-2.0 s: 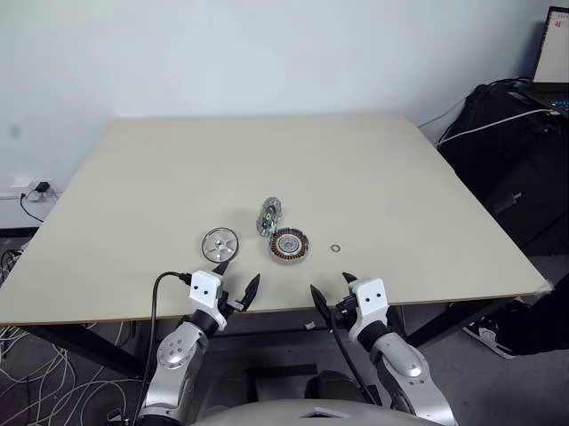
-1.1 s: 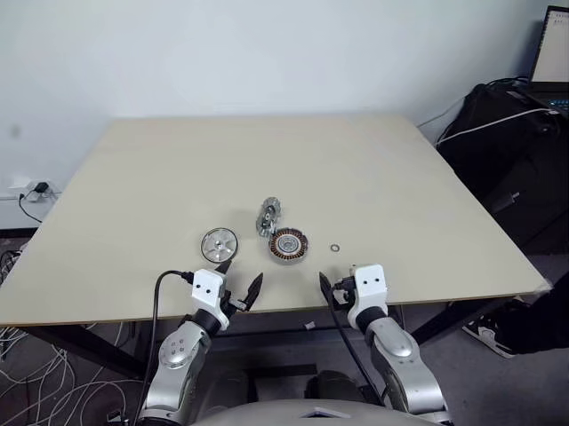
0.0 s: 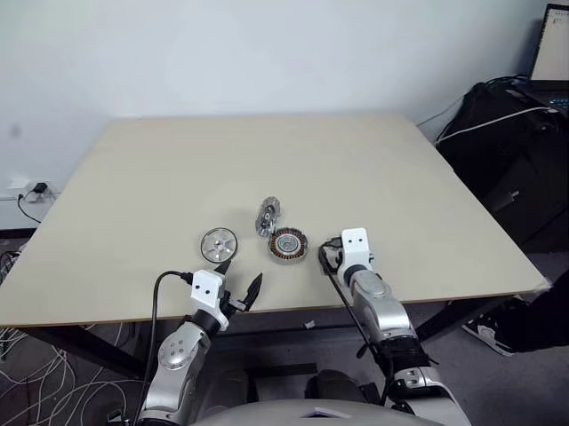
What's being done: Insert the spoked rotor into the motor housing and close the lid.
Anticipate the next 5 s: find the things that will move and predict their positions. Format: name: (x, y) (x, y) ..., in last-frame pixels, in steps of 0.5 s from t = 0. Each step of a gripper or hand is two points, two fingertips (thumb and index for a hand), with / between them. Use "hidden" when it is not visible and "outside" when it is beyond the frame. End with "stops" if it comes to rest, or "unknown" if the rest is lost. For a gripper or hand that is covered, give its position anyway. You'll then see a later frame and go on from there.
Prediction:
right gripper: (321, 247)/(349, 245) (325, 247)/(344, 246) (328, 248)/(339, 247) (313, 241)/(320, 239) (286, 239)/(293, 236) (282, 243)/(289, 240) (281, 245)/(289, 241) (280, 246)/(291, 241) (279, 237)/(287, 233) (282, 238)/(287, 235) (284, 241)/(289, 239)

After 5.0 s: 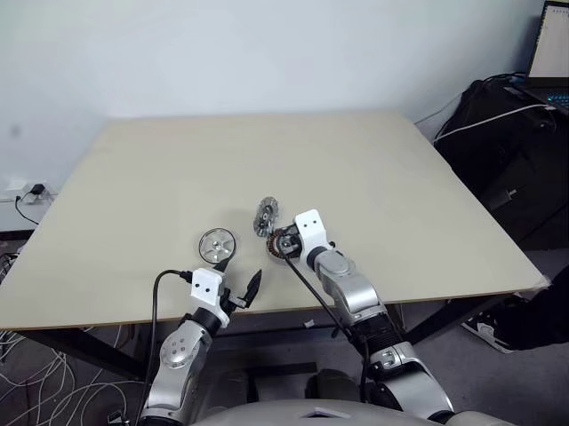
left gripper: (230, 256)/(261, 269) (229, 257)/(260, 270) (229, 259)/(260, 272) (229, 259)/(260, 272) (217, 264)/(248, 266) (200, 265)/(223, 255) (196, 256)/(217, 242) (200, 257)/(218, 241) (205, 254)/(218, 239) (212, 249)/(217, 237) (220, 245)/(224, 234)
right gripper: (284, 241)/(289, 239) (283, 244)/(287, 241) (281, 241)/(285, 239) (286, 237)/(291, 234) (284, 241)/(288, 239) (304, 248)/(308, 245) (314, 255)/(319, 252) stops

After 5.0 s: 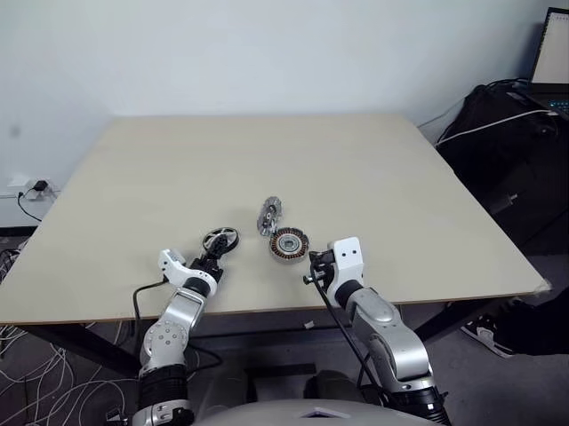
spoked rotor: (220, 241) (220, 241) (223, 238) (232, 225) (270, 222) (286, 233) (288, 237) stops
left gripper: (220, 245)/(224, 234) (218, 241)/(221, 230) (214, 241)/(217, 233) (222, 232)/(225, 225) (260, 228)/(263, 222) (278, 236)/(282, 229) (278, 240)/(282, 233) (282, 239)/(285, 232) (281, 241)/(285, 234) (282, 240)/(285, 231) (285, 236)/(287, 227)

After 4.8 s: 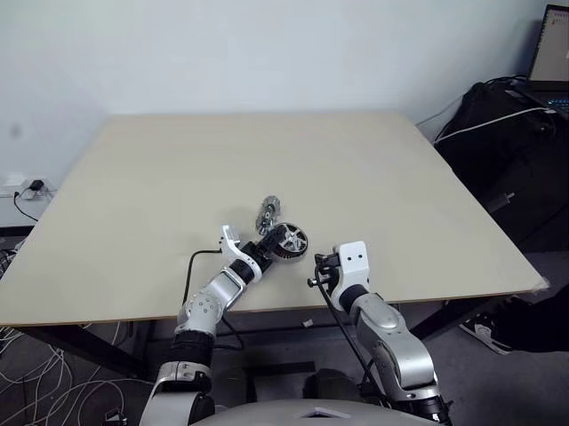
spoked rotor: (289, 239) (288, 241) (288, 242) (288, 242) (287, 242) (287, 242) (287, 242) (287, 242) (287, 243) (289, 249) (296, 248)
round metal motor lid: (269, 217) (269, 217) (269, 217) (269, 217) (269, 217) (269, 217) (269, 217) (269, 217) (268, 219) (272, 221) (293, 214)
left gripper: (283, 236)/(285, 226) (287, 235)/(289, 228) (272, 245)/(275, 244) (269, 258)/(272, 261) (274, 263)/(277, 265) (274, 264)/(277, 267) stops
right gripper: (317, 257)/(322, 255) (314, 250)/(318, 247) (302, 241)/(307, 239) (290, 236)/(295, 234) (284, 241)/(288, 238) (284, 246)/(289, 242) (284, 251)/(289, 246) (287, 252)/(291, 245) (289, 257)/(296, 239) (289, 261)/(299, 239) (288, 253)/(303, 238)

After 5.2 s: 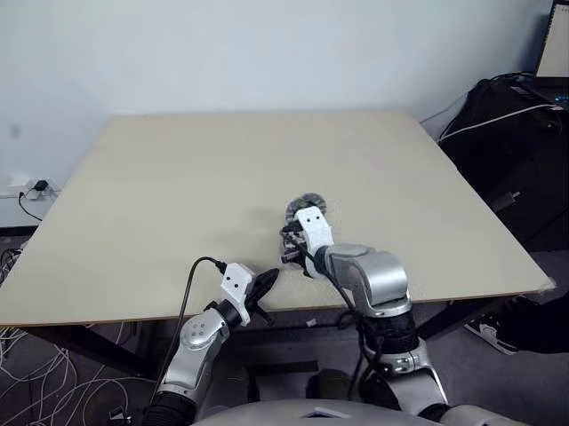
spoked rotor: (300, 245) (298, 249) hidden hidden hidden hidden hidden (310, 262) (314, 261) (309, 261) (313, 264)
motor housing with copper coils: (299, 248) (297, 253) (303, 255) (301, 258) (299, 260) (303, 262) (307, 263) (310, 264) (313, 264) (307, 264) (307, 265)
round metal motor lid: (306, 209) (304, 214) (313, 217) (313, 222) (314, 226) (316, 227) (319, 228) (321, 228) (327, 228) (335, 236) (333, 253)
right gripper: (288, 248)/(305, 236) (286, 251)/(303, 241) (290, 255)/(305, 244) (287, 260)/(300, 247) (284, 265)/(295, 250) (295, 269)/(303, 254) (310, 270)/(316, 257) (320, 272)/(325, 258) (325, 280)/(326, 248) (316, 282)/(317, 248) (306, 280)/(312, 250)
human hand: outside outside outside outside (558, 91)/(532, 92) (560, 99)/(537, 101) (563, 106)/(547, 113) outside outside outside outside

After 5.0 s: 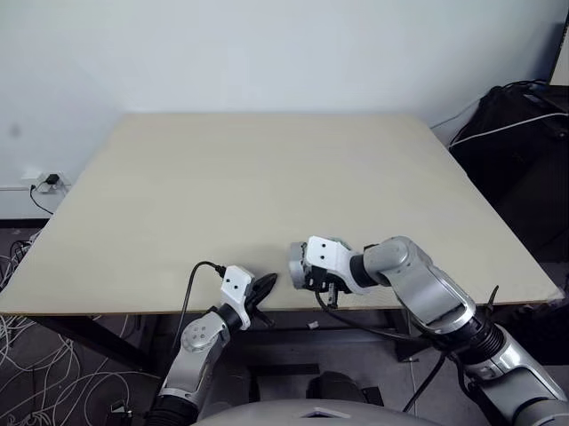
spoked rotor: (313, 264) (312, 264) (296, 256) (289, 255) (284, 255) (283, 255) (282, 256) (281, 256) (281, 256) hidden hidden
motor housing with copper coils: (307, 265) (306, 264) (293, 259) (288, 258) (284, 257) stops
round metal motor lid: (333, 253) (336, 256) (329, 242) (316, 236) (309, 232) (309, 234) (310, 237) (306, 237) (293, 245) (281, 255) (281, 255)
right gripper: (306, 280)/(312, 250) (303, 277)/(314, 249) (288, 271)/(300, 247) (267, 271)/(289, 239) (251, 267)/(282, 229) (286, 260)/(309, 230) (320, 254)/(337, 231) (310, 251)/(325, 230) (289, 252)/(302, 234) (278, 257)/(291, 240) (278, 257)/(292, 240)

